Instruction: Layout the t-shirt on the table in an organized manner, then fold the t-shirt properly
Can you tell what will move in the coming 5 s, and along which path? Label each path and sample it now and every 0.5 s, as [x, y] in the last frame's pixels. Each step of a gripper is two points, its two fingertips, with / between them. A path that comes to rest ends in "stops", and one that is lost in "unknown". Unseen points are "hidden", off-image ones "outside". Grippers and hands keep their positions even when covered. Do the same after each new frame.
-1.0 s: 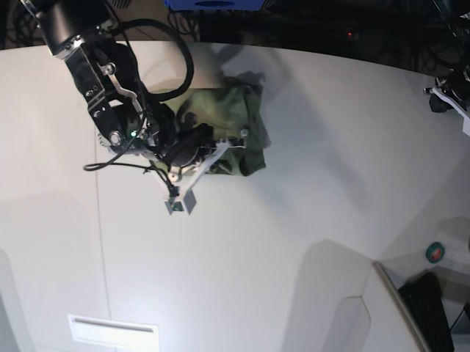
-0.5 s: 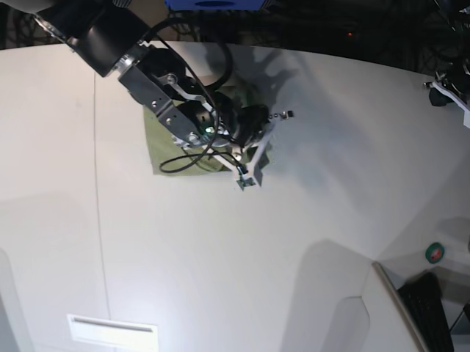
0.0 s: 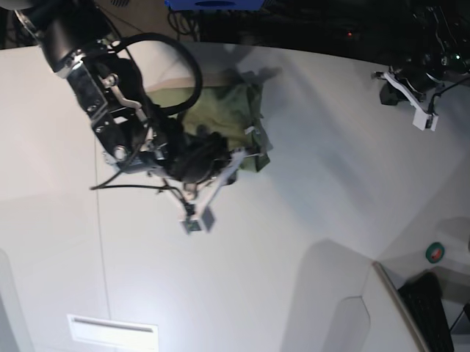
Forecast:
green t-shirt: [206, 130] [206, 130] [206, 130] [201, 128] [212, 117] [188, 123] [181, 124] stops
robot's left gripper: [380, 101]/[380, 101] [316, 130]/[285, 123] [267, 129]/[238, 130] [245, 128]/[241, 128] [245, 145]/[241, 141] [199, 192]/[197, 187] [185, 161]/[186, 156] [183, 161]/[184, 155] [155, 209]/[156, 164] [175, 262]/[155, 218] [188, 137]/[188, 137]
robot's right gripper: [229, 182]/[229, 182] [177, 162]/[177, 162] [133, 165]/[133, 165] [115, 158]/[115, 158] [88, 156]/[88, 156] [90, 133]/[90, 133] [84, 132]/[84, 132] [142, 112]/[141, 112] [141, 105]/[141, 105] [145, 101]/[144, 101] [137, 106]/[137, 106]

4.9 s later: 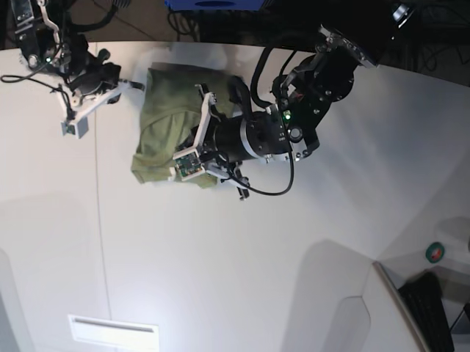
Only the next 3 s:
green t-shirt: [186, 125] [178, 127] [173, 128] stops
robot's left gripper: [185, 150]/[184, 150] [201, 101]/[201, 101] [186, 130]/[186, 130] [341, 81]/[341, 81] outside outside outside
robot's right gripper: [118, 104]/[118, 104] [153, 107]/[153, 107] [146, 109]/[146, 109] [65, 36]/[65, 36] outside outside outside

